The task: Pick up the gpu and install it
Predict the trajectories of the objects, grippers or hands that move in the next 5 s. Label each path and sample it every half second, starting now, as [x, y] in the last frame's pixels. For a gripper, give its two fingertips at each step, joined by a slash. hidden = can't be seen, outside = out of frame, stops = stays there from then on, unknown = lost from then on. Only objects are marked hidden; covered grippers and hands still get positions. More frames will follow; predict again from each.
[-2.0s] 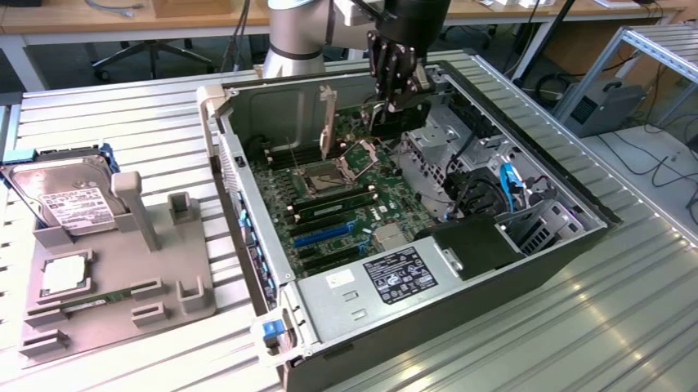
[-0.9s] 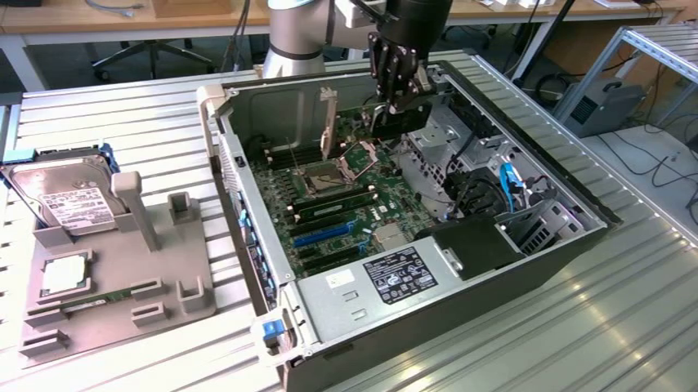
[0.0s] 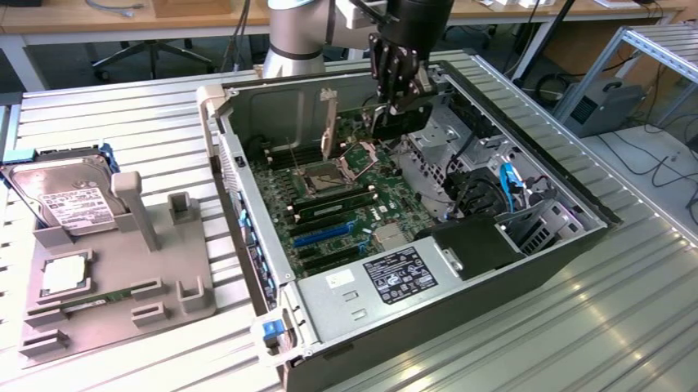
graphics card: [380, 124] [381, 126] [382, 127] [383, 127] [381, 129] [377, 132] [377, 134] [377, 135] stops
gripper: [384, 115]/[389, 123] [384, 115]/[389, 123] [385, 118]/[391, 126] [386, 118]/[391, 126] [384, 120]/[389, 128] [380, 124]/[385, 132] [380, 127]/[385, 135] [380, 128]/[385, 136] [380, 131]/[385, 139] stops

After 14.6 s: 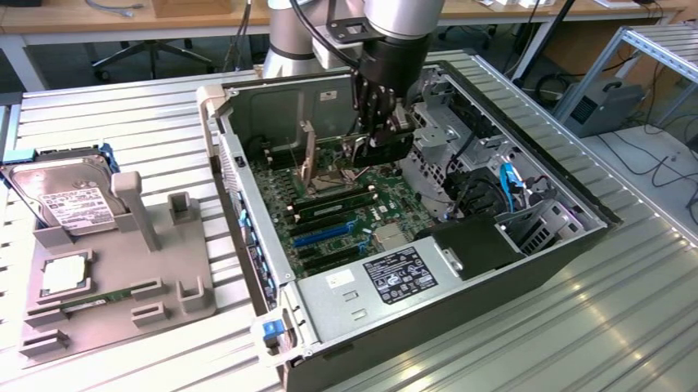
graphics card: [361, 151] [360, 152] [359, 153] [358, 154] [358, 155] [357, 155] [358, 158] [359, 162] [360, 166] [362, 170] [363, 173]
gripper: [365, 145]/[369, 153] [364, 146]/[369, 154] [363, 146]/[368, 155] [362, 147]/[366, 156] [361, 148]/[366, 156] [361, 149]/[365, 157] [361, 150]/[365, 158] [361, 151]/[366, 160] [362, 153]/[367, 161] [364, 157]/[369, 166] [368, 164]/[373, 173]

